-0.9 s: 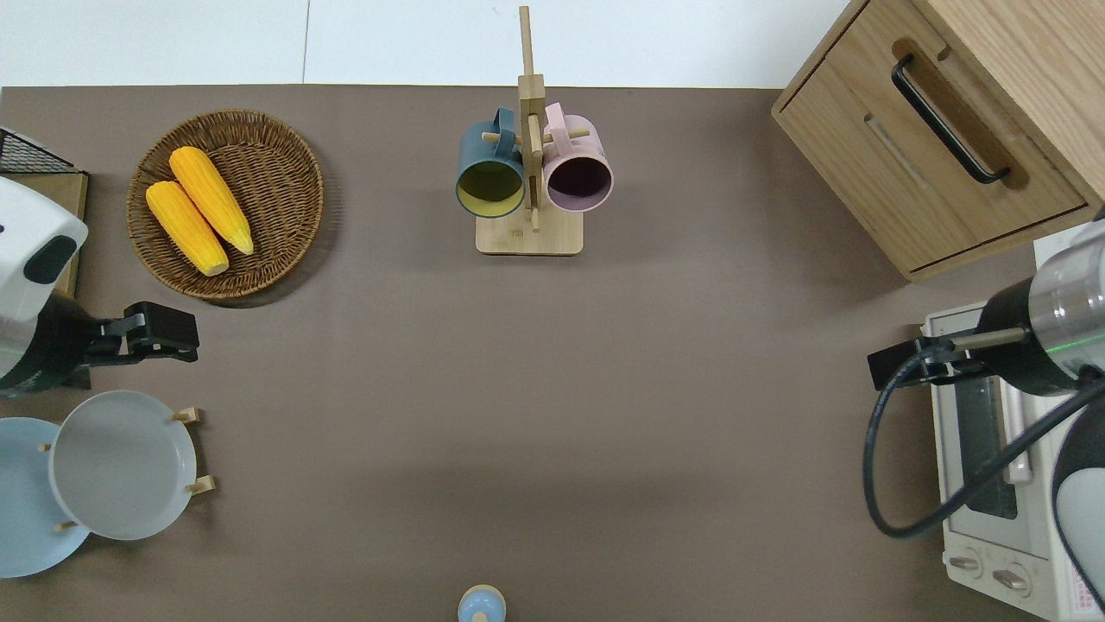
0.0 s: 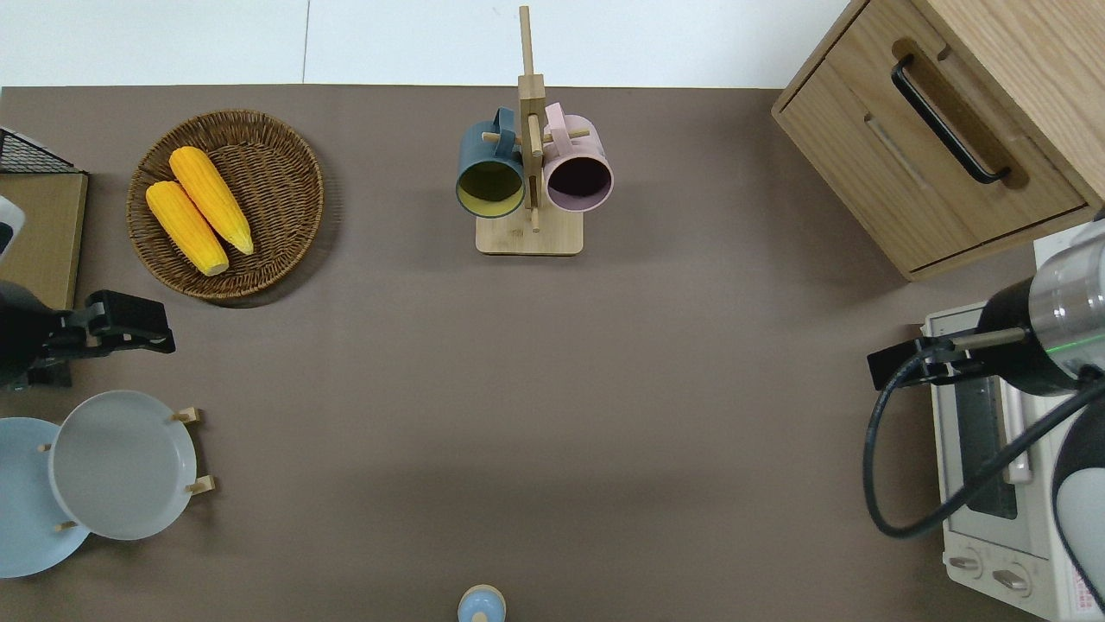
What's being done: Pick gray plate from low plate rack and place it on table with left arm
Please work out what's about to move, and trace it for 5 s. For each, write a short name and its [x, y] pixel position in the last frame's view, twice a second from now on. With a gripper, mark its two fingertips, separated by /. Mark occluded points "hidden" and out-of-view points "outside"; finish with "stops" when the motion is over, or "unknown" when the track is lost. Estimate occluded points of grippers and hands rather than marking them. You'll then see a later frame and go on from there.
gray plate: [123, 465] [123, 465] [123, 465] [123, 465] [123, 464] [122, 463] [120, 455] [135, 446] [225, 429] [288, 421] [296, 429]
robot's left gripper: [166, 344]/[70, 377] [152, 378]/[45, 399] [122, 435]/[15, 439] [108, 472]/[8, 477] [90, 476]/[24, 479] [61, 472]/[51, 472] [33, 467]/[23, 468] [76, 460]/[65, 461] [186, 420]/[178, 421] [231, 441]/[224, 443] [251, 443]/[208, 450]

